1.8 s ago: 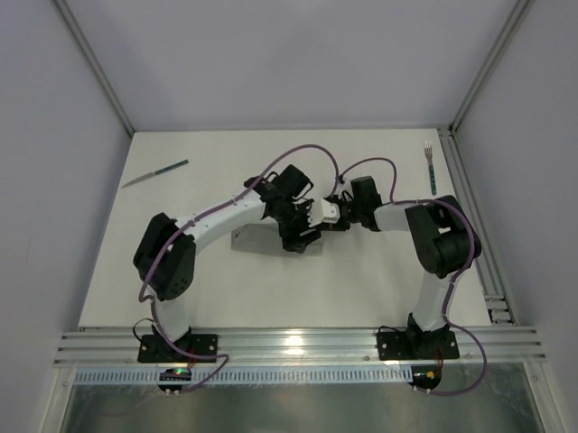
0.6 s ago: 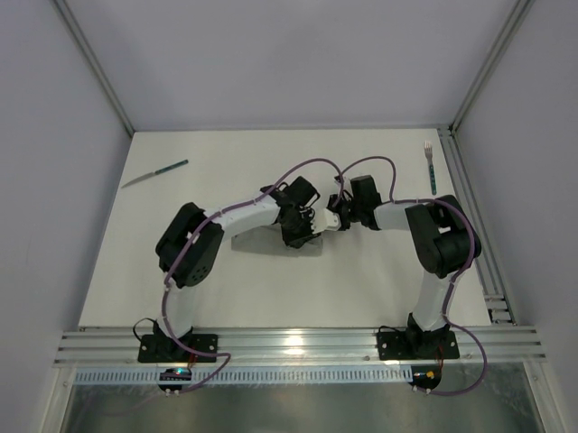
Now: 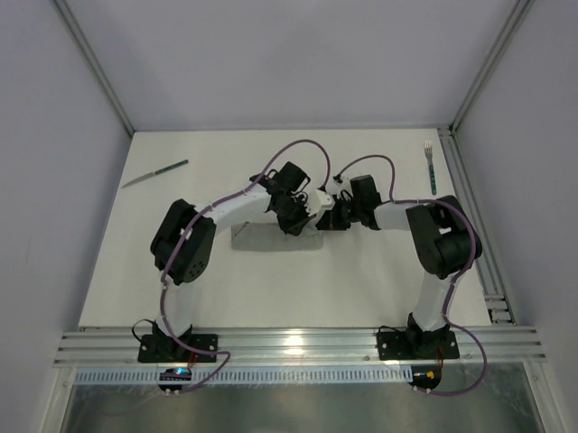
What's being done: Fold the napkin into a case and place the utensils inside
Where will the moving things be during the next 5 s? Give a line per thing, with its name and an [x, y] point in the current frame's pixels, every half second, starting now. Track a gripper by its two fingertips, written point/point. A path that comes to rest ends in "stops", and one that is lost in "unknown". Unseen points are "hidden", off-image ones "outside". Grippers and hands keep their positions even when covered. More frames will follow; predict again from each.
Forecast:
robot's left gripper: [299, 235]/[299, 235] [300, 230]/[300, 230] [299, 230]/[300, 230] [299, 225]/[301, 231] [298, 224]/[302, 231] [294, 211]/[297, 216] [256, 232]/[256, 233] [252, 230]/[253, 230] [253, 230]/[255, 231] [254, 227]/[258, 230] [251, 219]/[255, 222]
robot's right gripper: [316, 228]/[316, 228] [318, 229]/[318, 229] [329, 224]/[336, 224] [324, 220]/[332, 220] [318, 230]/[319, 230] [318, 228]/[318, 228] [318, 228]/[318, 228] [320, 218]/[327, 219] [292, 223]/[292, 223] stops

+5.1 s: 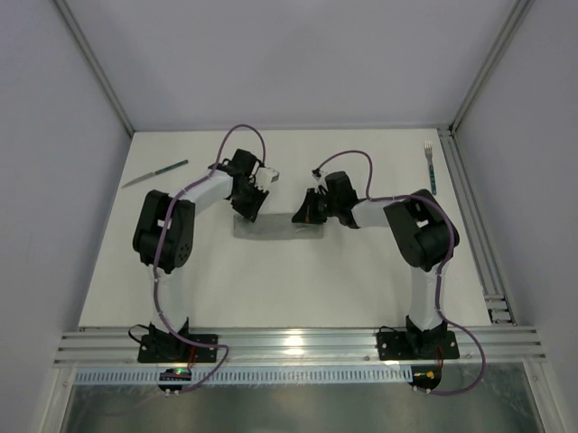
grey cloth napkin: [278, 226] [278, 226] [278, 226] [280, 224] [281, 223] [282, 223] [283, 223] [283, 223] [283, 224] [285, 231] [279, 243]
robot's left gripper: [251, 218]/[254, 221] [251, 218]/[253, 220] [251, 218]/[254, 220] [253, 217]/[257, 221] [238, 239]/[240, 241] [243, 226]/[250, 234] [271, 223]/[275, 242] [276, 220]/[278, 236] [282, 229]/[282, 229] [275, 237]/[275, 237] [273, 248]/[273, 248]
robot's right gripper: [294, 219]/[294, 219] [317, 210]/[317, 210] [292, 227]/[292, 227] [298, 228]/[298, 228] [298, 228]/[298, 228] [298, 221]/[298, 221] [300, 221]/[300, 221] [300, 221]/[300, 222] [302, 219]/[303, 219] [348, 173]/[354, 173] [326, 251]/[332, 223]

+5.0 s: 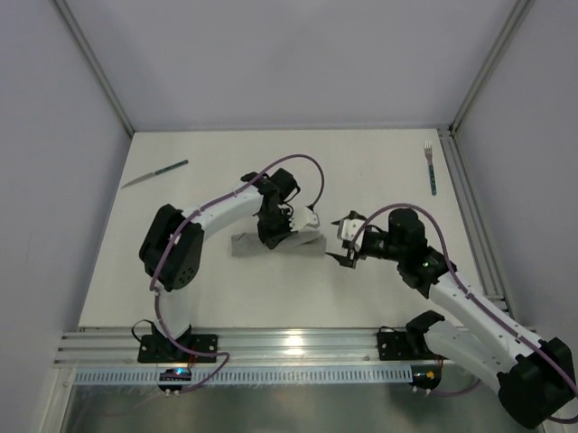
grey cloth napkin: [279, 244] [277, 244] [275, 245] [273, 248] [269, 254] [268, 258] [267, 262] [267, 262] [268, 265] stops
robot's left gripper: [273, 248]/[273, 248] [273, 250]/[273, 250] [272, 249]/[272, 249] [271, 250]/[271, 250] [262, 254]/[262, 256] [253, 237]/[254, 261] [243, 243]/[245, 269] [238, 246]/[239, 265] [239, 260]/[239, 260] [244, 263]/[244, 264] [245, 252]/[245, 261]
robot's right gripper: [326, 251]/[331, 223] [316, 263]/[319, 236] [311, 253]/[312, 234] [311, 246]/[311, 245] [304, 263]/[304, 261] [304, 271]/[304, 269] [304, 266]/[304, 265] [303, 266]/[304, 264] [304, 271]/[304, 269] [306, 264]/[307, 263] [312, 243]/[320, 241]

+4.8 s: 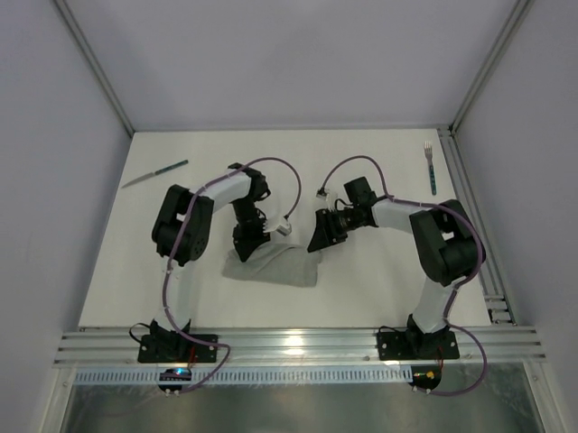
robot's left gripper: [246, 257]/[245, 262] [246, 243]/[247, 256] [280, 243]/[281, 260] [287, 253]/[288, 259] [283, 246]/[286, 257] [277, 252]/[277, 252] [275, 251]/[276, 256] [276, 229]/[282, 244] [250, 191]/[268, 213] [206, 182]/[232, 199] [207, 185]/[232, 203]
robot's right gripper: [308, 250]/[315, 248] [315, 233]/[326, 227] [312, 250]/[323, 246] [313, 259]/[322, 258] [315, 255]/[316, 256] [315, 254]/[316, 255] [314, 247]/[317, 248] [318, 234]/[333, 237] [377, 155]/[408, 159] [429, 147]/[449, 154] [431, 181]/[444, 184]

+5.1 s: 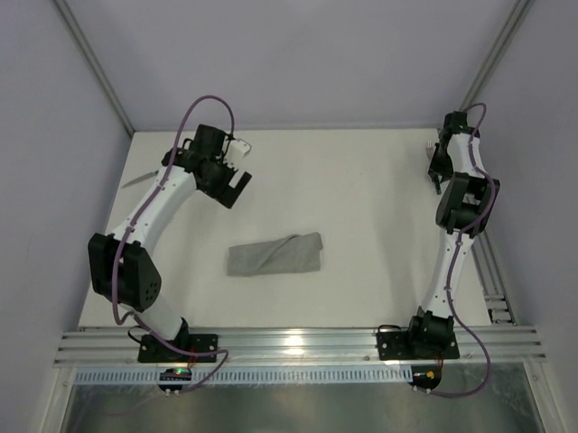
green-handled fork: [434, 168] [416, 162] [354, 173] [321, 180] [317, 181] [309, 189] [303, 216] [301, 237] [303, 239] [311, 242] [327, 253]
robot's left gripper: [207, 186]/[233, 203] [221, 188]/[242, 204] [270, 207]/[286, 232] [282, 202]/[299, 224] [292, 213]/[297, 218] [288, 221]/[288, 221] [271, 239]/[271, 239] [269, 259]/[269, 260] [270, 260]/[270, 260] [262, 247]/[268, 256] [265, 245]/[274, 257]
robot's right gripper: [434, 182]/[439, 183] [426, 189]/[426, 190] [333, 190]/[334, 190] [306, 202]/[306, 202] [298, 201]/[299, 201] [297, 205]/[302, 208] [322, 229]/[336, 205] [322, 240]/[317, 216] [308, 236]/[307, 232] [321, 239]/[320, 238] [338, 256]/[338, 256]

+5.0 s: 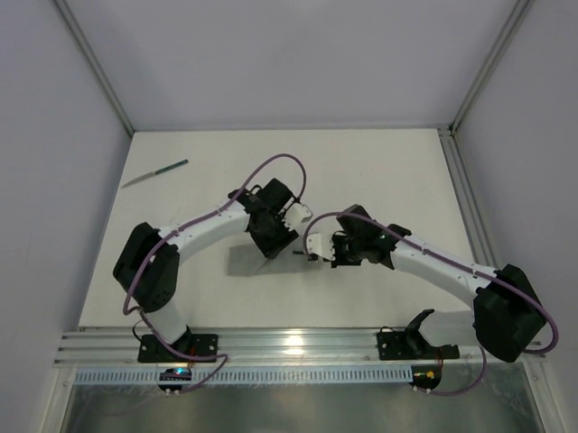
robot's left gripper: [266, 245]/[274, 257] [267, 246]/[272, 253] [269, 236]/[278, 247] [272, 213]/[276, 240] [288, 226]/[286, 249] [286, 244]/[286, 245] [288, 253]/[288, 253] [289, 258]/[289, 258] [288, 260]/[288, 260] [291, 257]/[291, 257] [285, 254]/[288, 258]
robot's right gripper: [337, 256]/[337, 256] [325, 253]/[325, 253] [330, 253]/[330, 253] [326, 250]/[326, 250] [323, 246]/[323, 246] [323, 248]/[323, 244] [334, 228]/[342, 217] [345, 237]/[354, 233] [343, 247]/[350, 246] [343, 246]/[345, 246] [343, 248]/[344, 248]

